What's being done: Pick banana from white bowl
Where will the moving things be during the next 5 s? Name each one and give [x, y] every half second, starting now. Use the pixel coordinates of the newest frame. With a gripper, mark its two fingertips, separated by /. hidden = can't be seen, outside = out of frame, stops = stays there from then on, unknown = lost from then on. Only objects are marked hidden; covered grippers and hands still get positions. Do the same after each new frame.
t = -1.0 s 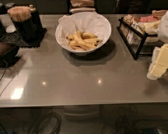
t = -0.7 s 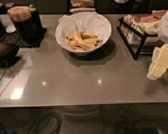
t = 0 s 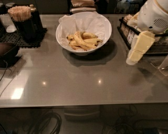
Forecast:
robot gripper: [130, 63]/[130, 57] [115, 56]/[115, 50] [114, 55]/[114, 49] [108, 50]/[108, 44] [104, 44]/[107, 30] [97, 43]/[100, 30] [88, 43]/[91, 29] [87, 42]/[90, 28] [86, 42]/[89, 27] [83, 44]/[87, 31] [81, 46]/[84, 34]

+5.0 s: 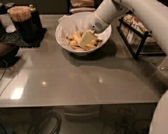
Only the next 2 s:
spotted yellow banana: [82, 42] [82, 41] [85, 41] [91, 37] [102, 27]
robot gripper: [81, 46]/[84, 34] [81, 48]/[84, 37] [85, 48]/[88, 38] [93, 44]/[95, 35] [104, 35]/[105, 25]

